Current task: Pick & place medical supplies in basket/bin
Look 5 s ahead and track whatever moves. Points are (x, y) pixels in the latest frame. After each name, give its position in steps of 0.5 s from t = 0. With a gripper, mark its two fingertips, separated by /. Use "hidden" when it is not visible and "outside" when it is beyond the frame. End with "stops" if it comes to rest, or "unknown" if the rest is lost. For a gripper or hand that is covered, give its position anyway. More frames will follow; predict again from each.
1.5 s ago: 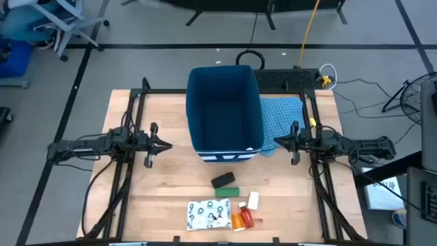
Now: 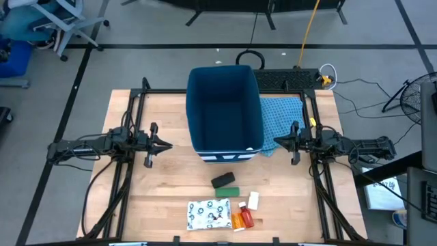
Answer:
robot's left gripper: (172, 146)/(172, 147) (172, 146)/(172, 147) (172, 146)/(172, 147) (172, 145)/(172, 147) (172, 143)/(172, 145) (172, 134)/(172, 135) stops
robot's right gripper: (273, 141)/(273, 141) (273, 141)/(273, 141) (273, 141)/(273, 141) (273, 140)/(273, 140) (273, 141)/(273, 141) (273, 141)/(273, 141) (279, 146)/(278, 140) (260, 171)/(256, 161) (262, 198)/(254, 190) (260, 204)/(249, 198) (259, 206)/(248, 200)

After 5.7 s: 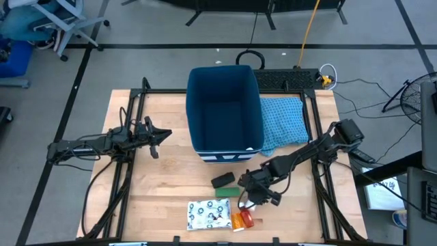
white pill bottle: (252, 203) (252, 201) (265, 183) (277, 170) (282, 159) (263, 130) (231, 99) (226, 120) (225, 122) (219, 111) (219, 119)
robot's right gripper: (255, 203)/(249, 200) (255, 204)/(248, 199) (269, 183)/(263, 176) (286, 165)/(281, 156) (284, 164)/(280, 156) (265, 132)/(264, 122) (229, 108)/(228, 100) (227, 127)/(226, 121) (231, 131)/(230, 125) (223, 111)/(222, 104) (219, 130)/(218, 124)

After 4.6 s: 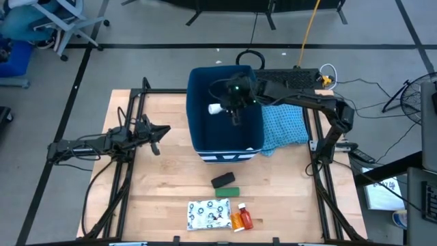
white pill bottle: (217, 109) (219, 122) (223, 130) (230, 122) (232, 119) stops
robot's left gripper: (170, 126)/(170, 128) (170, 126)/(170, 127) (170, 126)/(170, 127) (170, 126)/(170, 128) (170, 126)/(170, 128) (170, 126)/(170, 128) (170, 126)/(170, 128) (169, 126)/(170, 127) (170, 132)/(170, 133) (194, 151)/(194, 153) (208, 178)/(209, 184)
robot's right gripper: (219, 112)/(218, 104) (223, 134)/(222, 128) (225, 136)/(224, 128) (227, 120)/(226, 108) (255, 115)/(254, 107) (272, 130)/(272, 129) (270, 138)/(270, 138) (270, 139)/(270, 139) (270, 139)/(270, 139) (269, 128)/(269, 128) (269, 129)/(269, 129)

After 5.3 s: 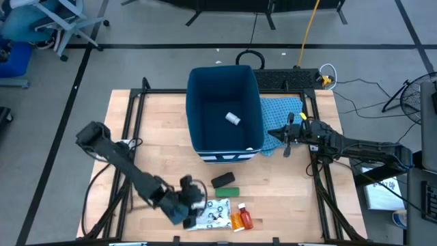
white patterned wipes pack: (209, 214) (209, 214) (209, 214) (211, 213) (200, 202) (188, 191) (181, 181) (175, 171) (201, 193) (188, 166) (164, 131)
green bandage roll: (227, 192) (227, 192) (227, 192) (227, 192) (226, 199) (225, 205) (225, 209) stops
robot's left gripper: (204, 198)/(205, 210) (193, 222)/(196, 234) (190, 221)/(194, 233) (192, 217)/(195, 228) (193, 223)/(193, 224) (186, 211)/(186, 211) (168, 202)/(168, 202) (166, 188)/(166, 188) (182, 221)/(182, 221) (165, 187)/(165, 187) (142, 148)/(142, 148)

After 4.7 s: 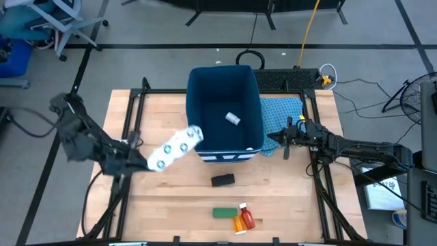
white patterned wipes pack: (175, 148) (157, 120) (174, 101) (192, 83) (229, 91) (233, 103) (230, 111) (228, 111) (229, 105) (227, 113) (227, 117)
robot's left gripper: (156, 168)/(156, 168) (146, 144)/(146, 144) (148, 133)/(148, 133) (190, 108)/(190, 108) (225, 106)/(225, 106) (225, 116)/(225, 116) (224, 122)/(224, 122) (224, 127)/(224, 127) (227, 109)/(226, 117) (199, 109)/(198, 117) (183, 142)/(183, 142)

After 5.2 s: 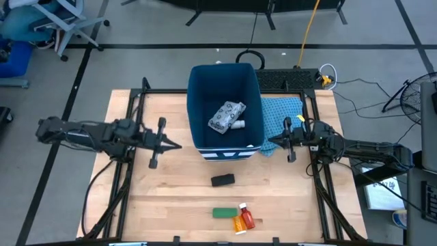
robot's left gripper: (182, 147)/(182, 147) (176, 150)/(176, 150) (169, 149)/(169, 149) (172, 149)/(172, 149) (172, 148)/(172, 150) (172, 147)/(172, 150) (172, 147)/(172, 150) (172, 147)/(172, 150) (169, 147)/(169, 149) (170, 142)/(170, 144) (170, 140)/(170, 142)
robot's right gripper: (268, 140)/(268, 140) (269, 139)/(269, 139) (269, 139)/(269, 139) (269, 139)/(269, 139) (269, 139)/(269, 139) (269, 139)/(269, 139) (269, 139)/(269, 139) (271, 147)/(271, 147) (273, 149)/(273, 149) (273, 178)/(273, 178) (251, 193)/(251, 193)

